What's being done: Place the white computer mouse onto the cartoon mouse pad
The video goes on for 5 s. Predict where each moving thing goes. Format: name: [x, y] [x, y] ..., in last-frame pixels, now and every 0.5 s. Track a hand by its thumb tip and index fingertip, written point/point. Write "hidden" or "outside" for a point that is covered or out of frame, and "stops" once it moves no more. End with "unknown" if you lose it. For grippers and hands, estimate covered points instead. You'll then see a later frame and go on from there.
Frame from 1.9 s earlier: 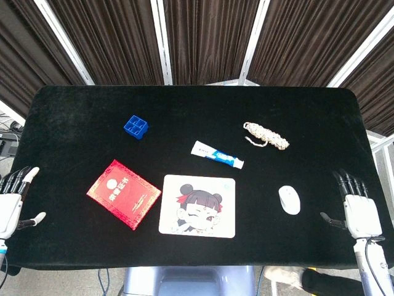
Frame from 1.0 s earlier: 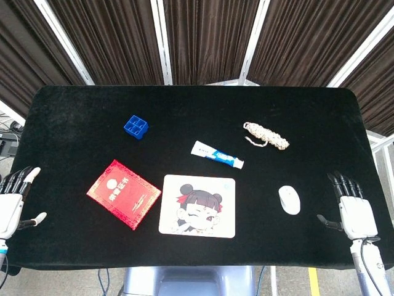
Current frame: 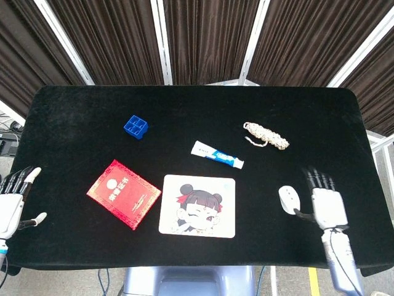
white computer mouse: [289, 200] [289, 200] [289, 200] [289, 200] [293, 201] [298, 203] [304, 207] stops
right robot hand: [294, 210]/[304, 170] [268, 205]/[275, 166] [267, 197]/[276, 162] [272, 196]/[281, 162] [279, 195]/[289, 163] [288, 194]/[300, 164] [298, 195]/[311, 166] [306, 194]/[321, 165] [308, 189]/[316, 149] [311, 215]/[305, 182] [308, 219]/[299, 191]

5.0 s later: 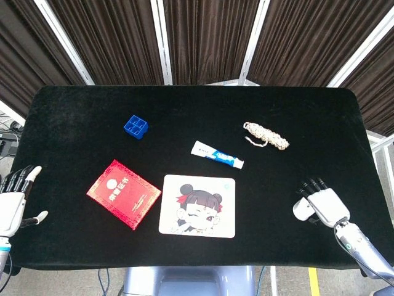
white computer mouse: [305, 207] [305, 207] [306, 208] [304, 208] [288, 201] [247, 203] [211, 208] [199, 208] [197, 207] stops
right robot hand: [308, 219]/[299, 191] [310, 223]/[296, 196] [309, 221]/[297, 197] [307, 220]/[296, 197] [293, 212]/[279, 190] [251, 212]/[236, 195] [218, 217]/[200, 202] [209, 218]/[186, 200] [208, 218]/[185, 199] [208, 218]/[185, 200] [208, 218]/[187, 196]

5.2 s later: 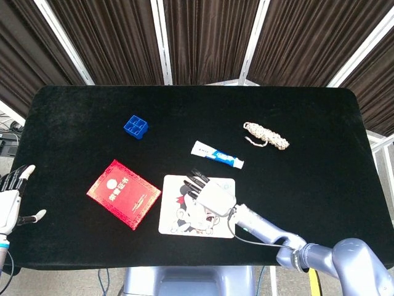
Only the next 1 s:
right robot hand: [208, 218]/[188, 193] [245, 188]/[235, 165] [305, 189]/[307, 154]

